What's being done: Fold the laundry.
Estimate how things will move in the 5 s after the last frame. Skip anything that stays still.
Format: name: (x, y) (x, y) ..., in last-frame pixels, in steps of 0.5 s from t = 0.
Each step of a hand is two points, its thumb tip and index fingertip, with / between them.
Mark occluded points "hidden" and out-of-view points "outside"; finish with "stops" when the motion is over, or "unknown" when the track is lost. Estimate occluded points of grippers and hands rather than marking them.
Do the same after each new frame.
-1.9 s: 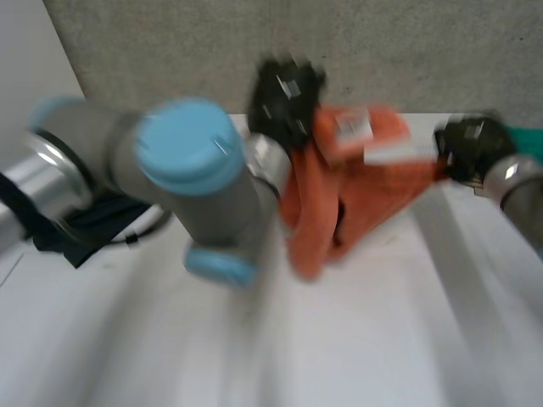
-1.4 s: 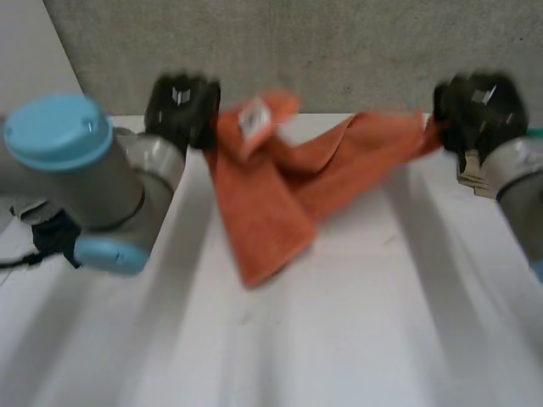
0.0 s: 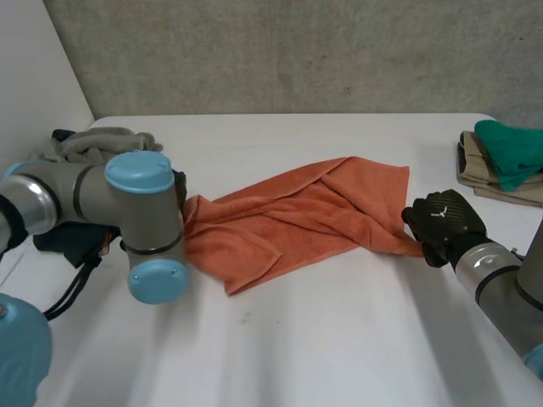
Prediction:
orange towel: (302, 220) (310, 231) (312, 231) (313, 239) (316, 211) (303, 176) (297, 149) (305, 122) (311, 128) (315, 182) (319, 237)
left black-gloved robot hand: (182, 219)/(183, 198) (172, 223)/(176, 187) (184, 232)/(182, 205) (175, 157)/(174, 133) outside (110, 10)/(123, 2) (116, 30)/(126, 18) (125, 62)/(131, 45) (124, 111)/(129, 90) (106, 185)/(116, 163) (88, 259)/(103, 235)
right black-gloved robot hand: (431, 261)/(414, 236) (472, 285)/(446, 261) (466, 287)/(443, 263) (483, 321)/(424, 265) (433, 268)/(392, 205) (435, 166)/(421, 127) (463, 128)/(452, 102) (466, 128)/(454, 102) (477, 151)/(463, 125) (499, 206)/(483, 182) (522, 261)/(503, 240)

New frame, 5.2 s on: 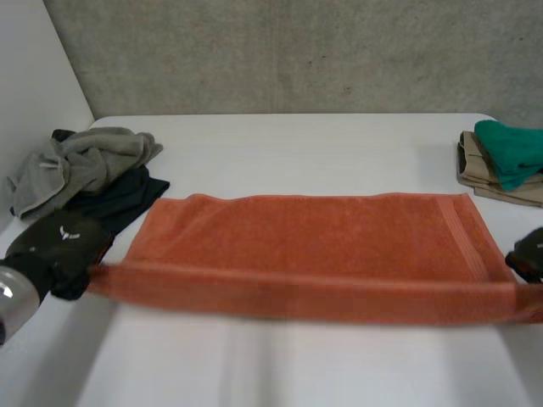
orange towel: (321, 259) (318, 226) (322, 228) (325, 230) (335, 229) (323, 232) (288, 241) (287, 244) (279, 245) (270, 246) (267, 244)
left black-gloved robot hand: (81, 288)/(98, 265) (148, 204)/(156, 180) (176, 204)/(190, 136) (177, 219)/(191, 148) (174, 219)/(186, 142) (168, 206)/(177, 123) (172, 211)/(182, 129) (187, 225)/(197, 145) (204, 247)/(213, 172) (222, 269)/(229, 199) (243, 259)/(260, 184)
right black-gloved robot hand: (531, 283)/(511, 263) (475, 191)/(460, 168) (484, 193)/(465, 127) (508, 229)/(493, 192) (472, 221)/(451, 194) (359, 201)/(322, 157) (325, 227)/(292, 181) (350, 219)/(333, 184) (330, 243)/(314, 195) (311, 266)/(295, 207) (296, 274)/(279, 216)

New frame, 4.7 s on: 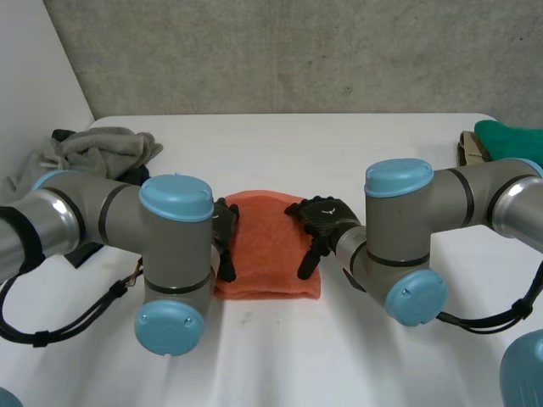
orange towel: (266, 246) (267, 243) (268, 241) (324, 147) (487, 101) (522, 110) (520, 127) (519, 134) stops
gray towel: (82, 170) (82, 170) (82, 170) (82, 170) (82, 170) (82, 170) (82, 170) (82, 170) (84, 140) (150, 160) (259, 227)
left black-gloved robot hand: (229, 278)/(235, 209) (253, 246)/(276, 167) (276, 213)/(318, 125) (276, 171)/(320, 77) (280, 161)/(324, 65) (283, 127)/(313, 41) (285, 83)/(299, 12) (138, 132)/(149, 69) (54, 87)/(62, 50) (137, 85)/(148, 39) (259, 181)/(281, 92)
right black-gloved robot hand: (303, 275)/(288, 211) (292, 274)/(274, 218) (281, 273)/(260, 226) (339, 163)/(321, 120) outside outside outside (405, 239)/(366, 166) (412, 243)/(374, 169) (425, 247)/(391, 172) (439, 249)/(410, 172)

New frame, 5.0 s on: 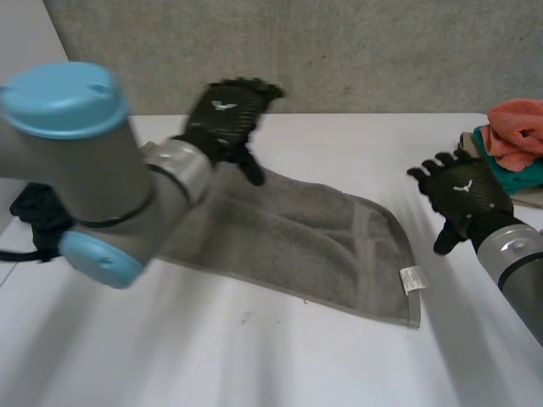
gray towel: (259, 227) (259, 227) (256, 214) (256, 209) (256, 209) (258, 205) (283, 209) (307, 165) (305, 101) (313, 166) (322, 252)
left black-gloved robot hand: (259, 181)/(281, 92) (110, 243)/(137, 190) (113, 248)/(138, 196) (118, 250)/(140, 205) (124, 249)/(142, 212) (124, 232)/(138, 209) (125, 189)/(136, 170) (121, 84)/(130, 67) (144, 95)/(150, 78) (152, 160)/(161, 139) (154, 216)/(167, 193)
right black-gloved robot hand: (439, 249)/(410, 172) (392, 330)/(366, 262) (412, 278)/(394, 236) (433, 247)/(421, 220) (435, 251)/(423, 223) (436, 249)/(424, 222) (470, 201)/(455, 176) (509, 91)/(497, 69) (480, 86)/(471, 62) (475, 153)/(464, 131) (480, 218)/(468, 198)

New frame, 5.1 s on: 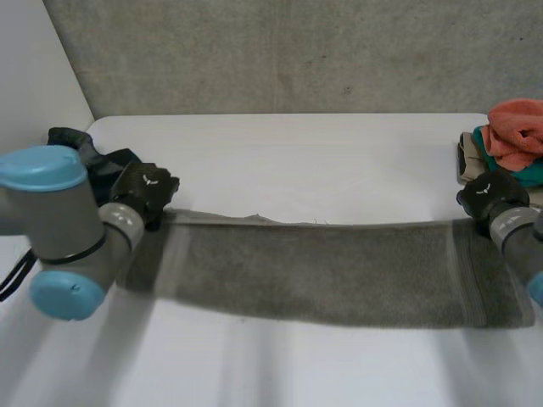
gray towel: (324, 270) (326, 268) (327, 267) (395, 271) (322, 263) (314, 273) (308, 279) (305, 282) (305, 282) (302, 281) (298, 261)
left black-gloved robot hand: (154, 227)/(168, 203) (167, 225)/(186, 169) (176, 230)/(199, 155) (169, 227)/(192, 151) (161, 223)/(182, 142) (183, 223)/(207, 141) (198, 211)/(220, 123) (254, 252)/(273, 166) (268, 285)/(287, 201) (288, 250)/(327, 164) (325, 218)/(378, 115)
right black-gloved robot hand: (481, 231)/(468, 212) (498, 277)/(475, 232) (502, 321)/(477, 264) outside (265, 297)/(237, 265) (390, 310)/(364, 257) (302, 313)/(268, 248) (319, 292)/(291, 220) (361, 281)/(330, 206) (350, 309)/(312, 233) (334, 300)/(303, 239)

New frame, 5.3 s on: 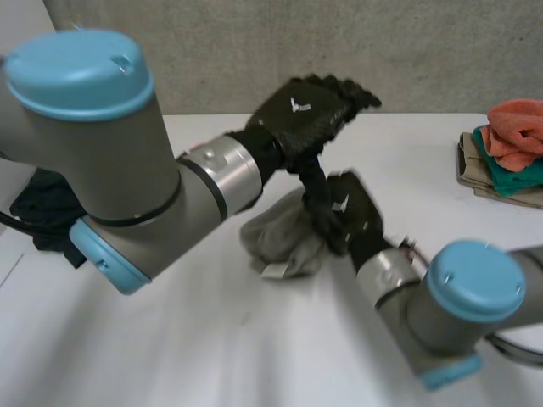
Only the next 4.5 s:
orange towel: (519, 134) (517, 143) (515, 152) stops
gray towel: (297, 233) (396, 186) (494, 138) (514, 129) stops
dark navy shorts: (87, 200) (87, 200) (87, 200) (87, 200) (87, 200) (87, 200) (222, 212) (291, 225) (293, 214) (297, 190)
left black-gloved robot hand: (330, 226)/(378, 103) (333, 199)/(384, 83) (335, 172)/(391, 62) (356, 121)/(409, 21) (193, 128)/(215, 67) (88, 163)/(91, 138) (268, 190)/(292, 157) (259, 194)/(292, 141) (184, 180)/(209, 132) (172, 165)/(186, 142)
right black-gloved robot hand: (334, 249)/(316, 210) outside outside outside (416, 239)/(382, 164) (418, 259)/(383, 185) (452, 242)/(424, 163) (448, 252)/(422, 169) (425, 234)/(399, 171) (411, 180)/(386, 148)

